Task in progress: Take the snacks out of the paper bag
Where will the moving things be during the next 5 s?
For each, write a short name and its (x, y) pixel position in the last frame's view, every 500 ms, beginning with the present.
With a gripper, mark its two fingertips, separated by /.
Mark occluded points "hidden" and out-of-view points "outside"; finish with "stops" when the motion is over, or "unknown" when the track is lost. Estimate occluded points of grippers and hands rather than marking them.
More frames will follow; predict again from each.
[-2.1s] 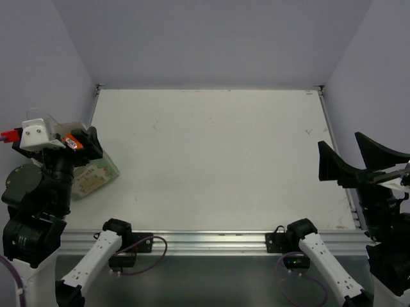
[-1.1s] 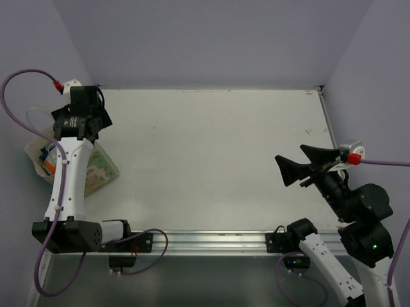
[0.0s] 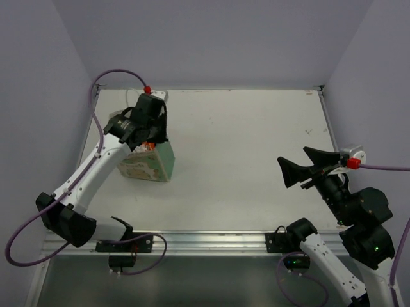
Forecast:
green paper bag: (143, 146) (170, 148) (170, 148) (170, 148) (170, 147) (171, 144) (163, 123) (170, 124) (173, 124) (172, 125) (164, 124)
orange snack packet: (141, 143) (168, 144) (168, 144) (168, 144) (169, 144) (171, 143) (166, 124) (171, 127) (177, 129) (183, 127) (222, 114)
blue and red Burts crisp packet: hidden hidden (179, 136) (179, 136) (179, 136) (181, 135) (173, 117) (177, 122) hidden hidden (171, 128)
green snack packet: hidden hidden (152, 148) (152, 148) (153, 148) (154, 145) (150, 126) (153, 125) (158, 126) (157, 126) (152, 122)
robot's left gripper: (164, 137)/(164, 137) (184, 141)/(203, 148) (152, 118)/(179, 112) (128, 110)/(155, 111) (148, 118)/(159, 121) (151, 122)/(151, 122) (147, 99)/(147, 99) (154, 97)/(154, 97) (158, 97)/(158, 97) (155, 96)/(155, 96) (147, 93)/(147, 93)
robot's right gripper: (279, 155)/(303, 146) (279, 156)/(303, 146) (280, 156)/(304, 145) (276, 163)/(298, 148) (256, 162)/(276, 144) (227, 142)/(243, 125) (183, 124)/(195, 106) (170, 119)/(181, 106) (168, 122)/(178, 110) (175, 116)/(176, 116) (230, 96)/(231, 96)

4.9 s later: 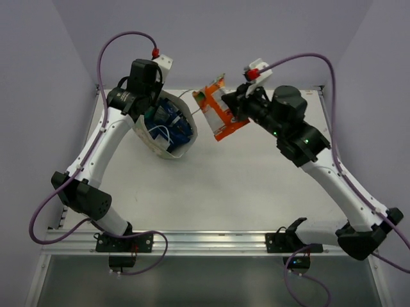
orange snack packet: (220, 109) (235, 154) (235, 165) stops
blue and red Burts crisp packet: (171, 127) (168, 130) (168, 131) (170, 133) (170, 134) (170, 131) (171, 113) (256, 85) (241, 107) (264, 128) (267, 130)
large blue and white crisp packet: (174, 119) (173, 121) (173, 123) hidden hidden hidden (174, 131) stops
robot's right gripper: (223, 96)/(224, 96) (233, 142)/(235, 142) (199, 109)/(214, 96) (162, 137)/(169, 126) (166, 133)/(173, 124) (174, 136)/(174, 136) (172, 110)/(173, 109) (267, 86)/(267, 86) (249, 104)/(249, 104) (251, 101)/(274, 102) (175, 137)/(190, 117)

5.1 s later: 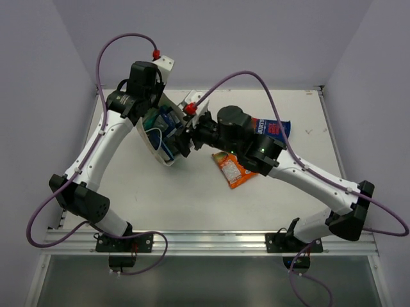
green paper bag: (164, 130) (164, 130) (164, 129) (163, 132) (159, 129) (152, 127) (154, 127) (156, 127) (158, 129) (158, 129) (161, 126)
large blue and white crisp packet: (167, 136) (167, 136) (167, 136) (171, 127) (210, 104) (221, 85) (209, 112) (211, 127) stops
large blue and white crisp packet: (174, 129) (174, 130) hidden (165, 138) (165, 131) (160, 127) (162, 126) (165, 128) (167, 130) (167, 130) (171, 121)
green snack packet: (153, 127) (153, 127) (152, 127) (154, 131) (150, 126) (145, 122) (146, 123) (149, 125) (151, 127) stops
robot's left gripper: (152, 95)/(152, 95) (152, 95)/(152, 95) (151, 96)/(151, 96) (147, 97)/(147, 97) (140, 98)/(140, 98) (127, 97)/(127, 97) (130, 97)/(130, 97) (134, 96)/(134, 96) (139, 97)/(139, 97) stops
robot's right gripper: (169, 138)/(184, 118) (158, 135)/(173, 122) (164, 132)/(164, 131) (168, 121)/(169, 121) (205, 68)/(206, 68) (223, 50)/(224, 50) (203, 102)/(203, 102) (228, 98)/(247, 96) (165, 106)/(180, 92) (160, 133)/(176, 120) (167, 134)/(181, 124)

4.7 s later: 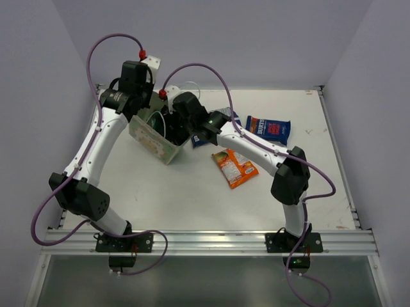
large blue and white crisp packet: (170, 129) (171, 114) (171, 100) (169, 101) (173, 119) (177, 127) (176, 125) (176, 121) (176, 120) (173, 93) (228, 88)
robot's left gripper: (142, 97)/(142, 97) (142, 96)/(142, 96) (137, 96)/(137, 96) (140, 97)/(140, 97) (142, 99)/(142, 99) (143, 101)/(143, 101) (144, 102)/(144, 102) (143, 104)/(143, 104) (144, 105)/(144, 105) (135, 103)/(135, 103) (127, 100)/(127, 100)
robot's right gripper: (164, 132)/(181, 120) (171, 127)/(173, 125) (171, 103)/(171, 103) (172, 102)/(172, 102) (171, 123)/(175, 120) (166, 112)/(177, 102) (172, 125)/(181, 118) (165, 113)/(177, 106) (170, 112)/(171, 112) (172, 86)/(173, 85) (237, 79)/(237, 79)

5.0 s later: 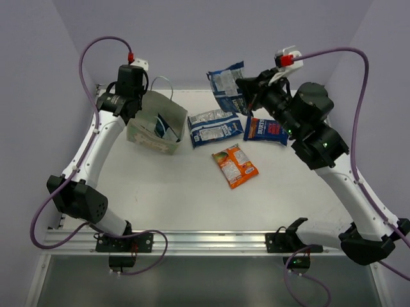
green paper bag: (156, 123) (153, 120) (155, 123) (157, 123) (159, 123) (161, 123) (158, 125) (157, 125) (156, 123) (159, 127) (162, 131)
large blue and white crisp packet: (229, 88) (202, 173) (203, 186) stops
small blue and white crisp packet: (165, 130) (157, 129) (161, 130) (164, 132) (166, 132) (165, 126) (166, 96) (263, 104) (266, 146) (271, 159) (277, 168)
green snack packet: hidden (141, 127) (143, 130) (146, 129) (148, 128) (146, 125) (148, 132) (146, 133) hidden hidden (154, 141)
robot's left gripper: (127, 100)/(127, 100) (126, 88)/(126, 88) (130, 97)/(130, 97) (135, 97)/(135, 97) (139, 97)/(139, 97) (139, 99)/(139, 99) (134, 99)/(134, 99) (132, 99)/(132, 99) (133, 94)/(133, 94) (136, 94)/(136, 94) (141, 106)/(141, 106)
robot's right gripper: (237, 79)/(237, 79) (202, 167)/(202, 167) (197, 145)/(212, 139) (155, 103)/(169, 93) (159, 127)/(174, 119) (164, 130)/(165, 129) (174, 92)/(174, 92) (267, 103)/(268, 103) (276, 140)/(278, 143) (256, 113)/(274, 119) (170, 138)/(179, 128)

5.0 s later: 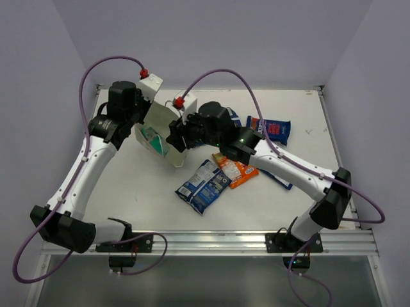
green paper bag: (163, 132) (164, 134) (164, 136) (167, 141) (169, 147) (171, 151) (178, 150) (179, 157) (179, 158) (177, 156) (174, 152)
green snack packet: (154, 141) (154, 140) (154, 139) (161, 147) (167, 155) (173, 159) hidden hidden (170, 157) (167, 156) (165, 157)
robot's left gripper: (141, 106)/(141, 106) (143, 101)/(143, 101) (148, 111)/(148, 111) (147, 116)/(147, 116) (145, 135)/(145, 135) (149, 138)/(149, 138) (151, 138)/(151, 138) (149, 143)/(149, 143) (151, 145)/(151, 145) (153, 146)/(153, 146) (149, 145)/(149, 145)
robot's right gripper: (167, 139)/(177, 129) (165, 147)/(176, 136) (167, 161)/(180, 147) (162, 153)/(176, 138) (164, 152)/(175, 133) (165, 158)/(170, 146) (165, 167)/(169, 157) (173, 174)/(179, 160) (178, 171)/(187, 155) (172, 169)/(181, 154) (171, 163)/(173, 158)

